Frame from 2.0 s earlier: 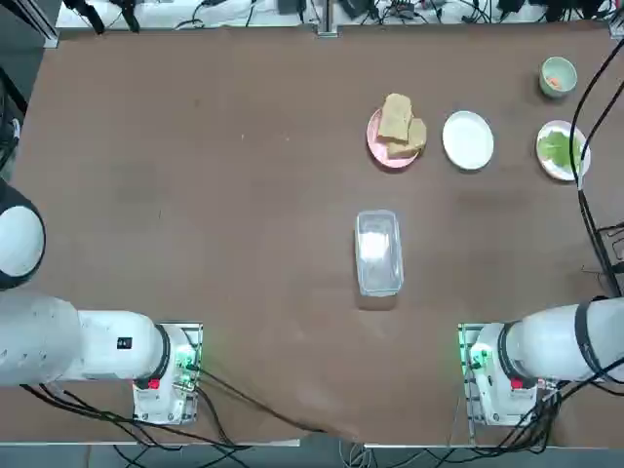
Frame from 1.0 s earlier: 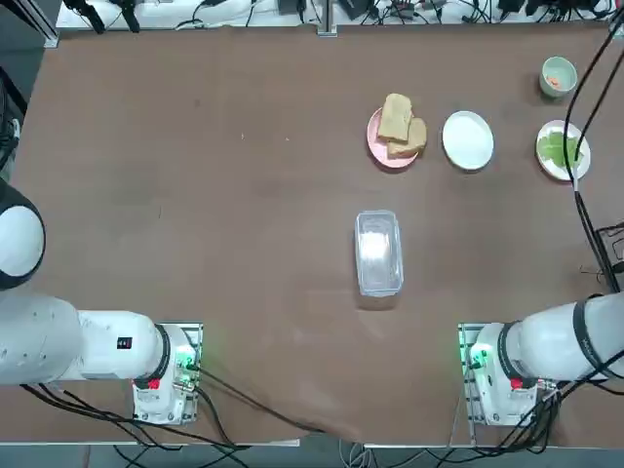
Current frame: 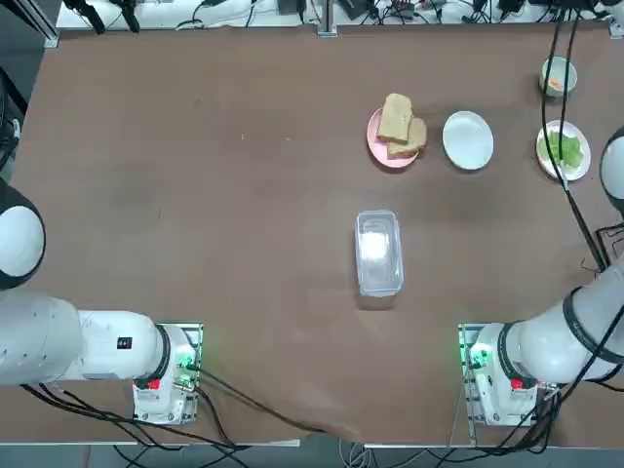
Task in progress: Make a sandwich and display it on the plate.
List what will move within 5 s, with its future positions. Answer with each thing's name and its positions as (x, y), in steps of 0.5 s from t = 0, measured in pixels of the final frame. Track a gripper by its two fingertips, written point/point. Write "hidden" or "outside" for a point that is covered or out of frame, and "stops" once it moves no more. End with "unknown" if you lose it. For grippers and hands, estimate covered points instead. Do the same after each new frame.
right gripper: (496, 13)/(522, 11) (457, 20)/(480, 18) (443, 21)/(463, 20) (429, 31)/(446, 27) (414, 41)/(428, 34) (404, 50)/(417, 42) (404, 61)/(413, 53) (404, 70)/(412, 64) (402, 87)/(409, 82) (401, 95)/(409, 90) (400, 97)/(408, 94)

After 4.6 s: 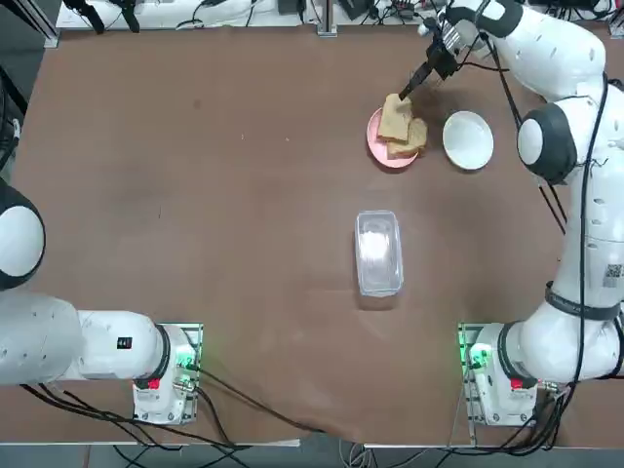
bread slice: (395, 118) (395, 118) (395, 118) (395, 118) (395, 118) (395, 118) (395, 118) (395, 117) (395, 113) (402, 100) (428, 77)
right gripper: (401, 97)/(409, 93) (400, 97)/(408, 95) (400, 97)/(407, 97) (400, 97)/(407, 99) (399, 99)/(406, 101) (399, 101)/(405, 103) (399, 104)/(404, 106) (400, 104)/(404, 106) (400, 98)/(404, 100) (408, 82)/(412, 84) (435, 57)/(440, 60)

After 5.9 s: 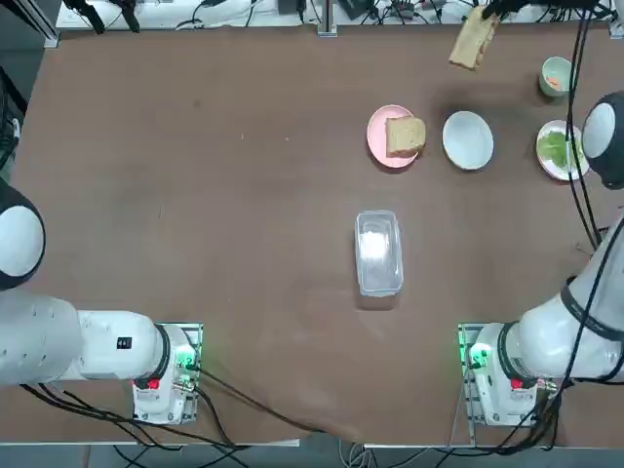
bread slice: (474, 38) (483, 61) (492, 85) (492, 100) (484, 107) (476, 113) (472, 118) (468, 124) (467, 135) stops
right gripper: (484, 15)/(489, 19) (494, 41)/(499, 46) (505, 68)/(509, 73) (506, 85)/(510, 91) (498, 93)/(501, 100) (490, 101)/(493, 108) (486, 107)/(489, 114) (485, 108)/(490, 123) (487, 99)/(497, 126) (498, 95)/(511, 118) (509, 89)/(526, 104)

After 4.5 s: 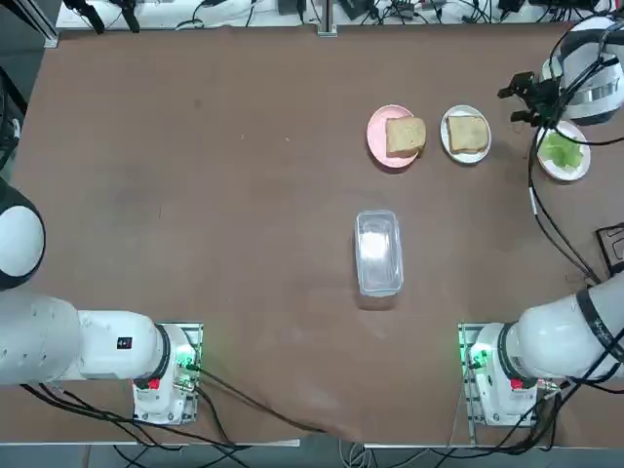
small green bowl: (558, 77) (558, 77) (558, 77) (558, 77) (558, 77) (558, 77) (558, 77) (559, 77) (547, 68) (535, 60) (515, 65)
right gripper: (498, 95)/(511, 118) (509, 89)/(526, 104) (530, 84)/(553, 91) (539, 84)/(558, 85) (543, 87)/(555, 82) (547, 89)/(552, 79) (545, 91)/(550, 82) (543, 94)/(548, 86) (529, 78)/(535, 72) (516, 62)/(521, 58) (498, 58)/(503, 57)

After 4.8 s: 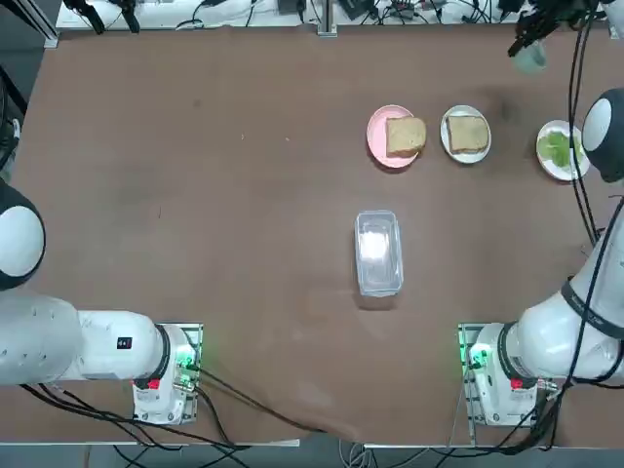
small green bowl: (529, 56) (501, 74) (485, 89) (479, 99) (473, 109) (470, 114) stops
right gripper: (509, 54)/(515, 51) (486, 63)/(492, 63) (474, 72)/(479, 74) (471, 81)/(476, 84) (469, 90)/(474, 93) (469, 94)/(473, 99) (472, 96)/(476, 101) (476, 96)/(479, 101) stops

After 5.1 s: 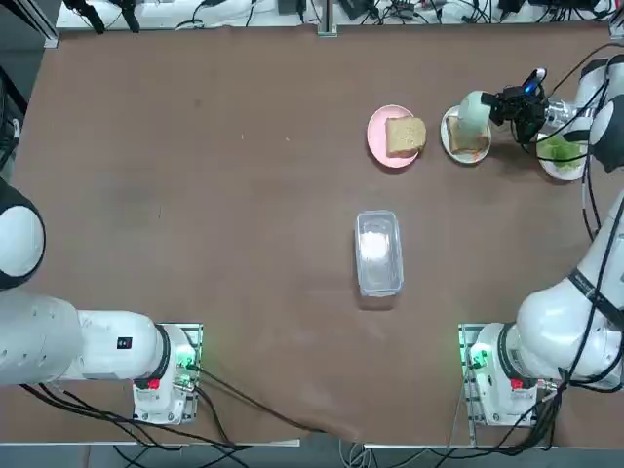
small green bowl: (474, 114) (474, 110) (480, 105) (503, 95) (526, 85) (540, 78) (544, 74) (549, 71) (554, 72) stops
right gripper: (481, 97)/(483, 103) (482, 94)/(484, 99) (486, 90)/(488, 95) (500, 85)/(504, 87) (515, 81)/(520, 79) (524, 80)/(530, 75) (529, 81)/(535, 76) (533, 82)/(539, 76) (536, 87)/(545, 77) (536, 87)/(550, 74) (546, 79)/(552, 65)

